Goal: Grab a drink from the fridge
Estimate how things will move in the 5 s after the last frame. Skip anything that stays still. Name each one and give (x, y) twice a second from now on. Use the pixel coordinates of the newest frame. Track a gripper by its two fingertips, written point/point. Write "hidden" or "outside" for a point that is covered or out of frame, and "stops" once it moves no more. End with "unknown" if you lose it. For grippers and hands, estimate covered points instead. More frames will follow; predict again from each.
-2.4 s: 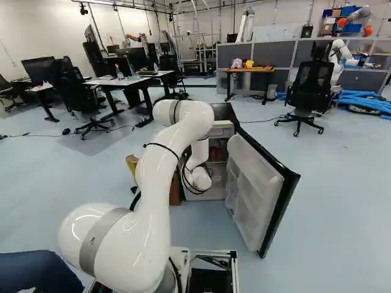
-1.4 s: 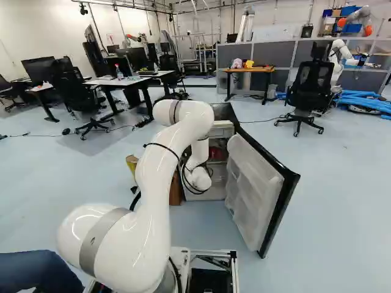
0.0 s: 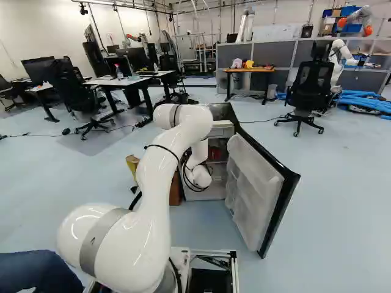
gripper: (186, 160)/(206, 161) (186, 160)/(206, 161) (186, 160)/(206, 161) (186, 159)/(206, 160) (187, 158)/(205, 159) (188, 158)/(202, 158) (189, 157)/(200, 158) stops

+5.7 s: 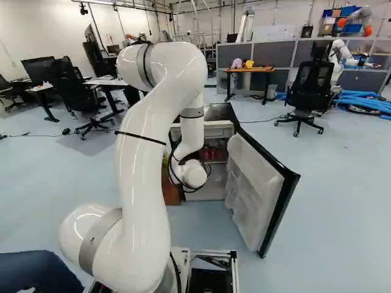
gripper: (189, 158)/(199, 159) (188, 156)/(199, 156) (187, 153)/(198, 154) (186, 150)/(197, 151) (184, 147)/(196, 148) (183, 145)/(195, 145) (183, 143)/(195, 143) (182, 140)/(194, 140) (181, 137)/(193, 136) (181, 132)/(193, 131) (182, 126)/(194, 125)

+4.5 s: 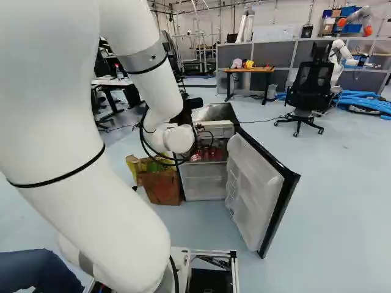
gripper: (181, 132)/(193, 131) (182, 126)/(194, 125) (183, 120)/(195, 118) (185, 116)/(197, 114) (187, 113)/(198, 111) (190, 111)/(200, 110) (192, 110)/(202, 109) (193, 110)/(203, 108) (194, 110)/(204, 109) (195, 112)/(205, 111) (196, 113)/(206, 112)

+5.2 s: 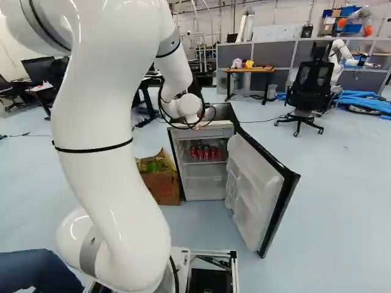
gripper: (196, 113)/(206, 112) (196, 113)/(206, 112) (194, 113)/(208, 112) (192, 112)/(211, 111) (189, 112)/(213, 111) (188, 112)/(215, 112) (190, 113)/(218, 114) (198, 114)/(227, 116) (209, 114)/(239, 117) (219, 115)/(250, 118) (231, 116)/(262, 122)

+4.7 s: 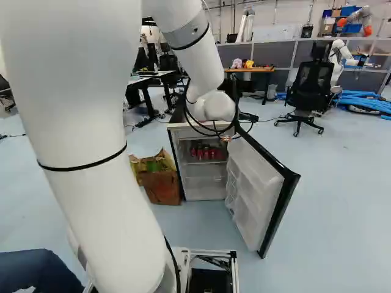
black fridge door with white lining: (259, 190) (259, 190) (259, 190) (259, 190) (259, 190) (259, 190) (259, 190) (259, 190) (255, 190) (248, 190) (242, 191)
gripper: (224, 115)/(255, 119) (236, 117)/(267, 125) (248, 119)/(278, 131) (257, 123)/(286, 137) (264, 128)/(291, 144) (269, 133)/(295, 150) (266, 139)/(291, 156) (262, 144)/(287, 161) (258, 146)/(283, 164) (254, 149)/(279, 167) (251, 151)/(275, 169)

